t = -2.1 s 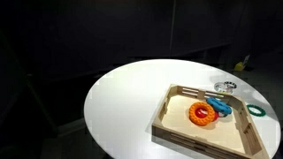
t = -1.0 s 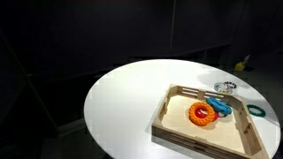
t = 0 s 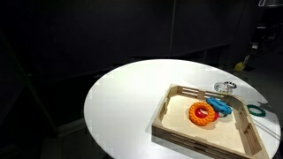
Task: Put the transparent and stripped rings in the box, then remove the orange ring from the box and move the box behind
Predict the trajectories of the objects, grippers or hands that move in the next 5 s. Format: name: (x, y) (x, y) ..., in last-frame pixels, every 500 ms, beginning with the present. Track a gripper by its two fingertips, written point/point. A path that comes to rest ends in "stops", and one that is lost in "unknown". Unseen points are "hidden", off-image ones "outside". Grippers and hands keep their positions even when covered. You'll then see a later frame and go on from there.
transparent ring: (223, 88) (223, 88) (223, 88) (223, 88) (223, 88) (223, 88) (223, 88) (222, 88) (220, 87) (217, 85) (213, 82)
gripper: (267, 50)/(255, 54) (265, 53)/(253, 57) (258, 57)/(246, 60) (240, 70)/(229, 73) (228, 78)/(218, 82) (224, 82)/(215, 87) (222, 85)/(214, 88) (221, 86)/(214, 89) (218, 87)/(215, 88) (212, 85)/(209, 86) (208, 82)/(205, 82)

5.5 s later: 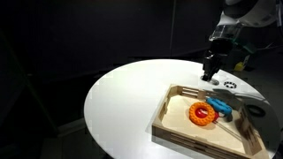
transparent ring: (210, 80) (209, 82) (207, 87) (202, 93) (187, 103) (182, 102) stops
gripper: (207, 81)/(205, 81) (206, 83)/(204, 82) (206, 87)/(204, 86) (204, 92)/(202, 91) (208, 93)/(203, 93) (213, 88)/(208, 90) (216, 83)/(210, 84) (223, 77)/(216, 79) (230, 73)/(222, 76) (234, 74)/(224, 77) (238, 77)/(226, 80)

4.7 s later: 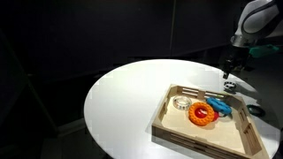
black and white striped ring: (230, 85) (230, 85) (230, 85) (231, 84) (230, 84) (230, 84) (230, 85) (227, 85) (220, 82) (212, 80) (204, 80)
gripper: (236, 75)/(225, 78) (238, 78)/(227, 82) (238, 82)/(227, 85) (234, 83)/(230, 84) (237, 81)/(227, 84) (238, 81)/(227, 84) (236, 84)/(228, 86) (233, 84)/(226, 86) (225, 81)/(217, 83) (217, 80)/(210, 82) (209, 79)/(203, 82)

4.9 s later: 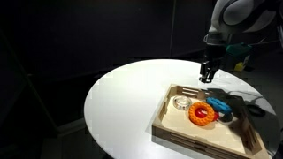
black and white striped ring: (205, 80) (199, 82) (192, 83) (189, 97) stops
gripper: (210, 79)/(204, 82) (203, 79)/(197, 82) (197, 82)/(192, 86) (199, 83)/(192, 89) (200, 84)/(193, 90) (200, 84)/(193, 91) (198, 87)/(193, 95) (204, 92)/(201, 101) (203, 97)/(202, 108) (202, 103)/(201, 108) (202, 103)/(202, 109)

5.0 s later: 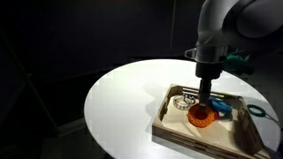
orange ring: (201, 115) (201, 116) (200, 117) (200, 118) (198, 113) (198, 102) (202, 89) (213, 81) (228, 81) (240, 89) (243, 93)
gripper: (202, 103)/(202, 109) (203, 105)/(203, 110) (204, 107)/(204, 110) (203, 109)/(203, 110) (199, 107)/(199, 108) (200, 96)/(200, 96) (204, 84)/(204, 84) (215, 75)/(214, 75) (233, 75)/(232, 76) (243, 84)/(243, 85) (247, 88)/(246, 89)

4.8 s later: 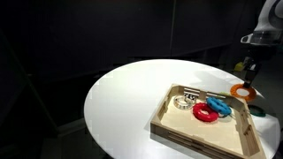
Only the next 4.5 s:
orange ring: (243, 92) (242, 94) (240, 96) (237, 98) (237, 101) (239, 103) stops
wooden box: (206, 121) (203, 122) (200, 122) (197, 122) stops
red ring: (206, 112) (205, 113) (203, 114) (201, 115) stops
blue ring: (219, 106) (220, 108) (219, 110) (218, 113) (218, 115) stops
gripper: (246, 87)/(246, 88) (245, 89)/(245, 90) (241, 90)/(241, 91) (239, 92)/(239, 93) (239, 95)/(238, 95) (242, 94)/(242, 95) (246, 95)/(245, 98) (254, 88)/(254, 94) (264, 75)/(261, 80) (273, 58)/(265, 63)

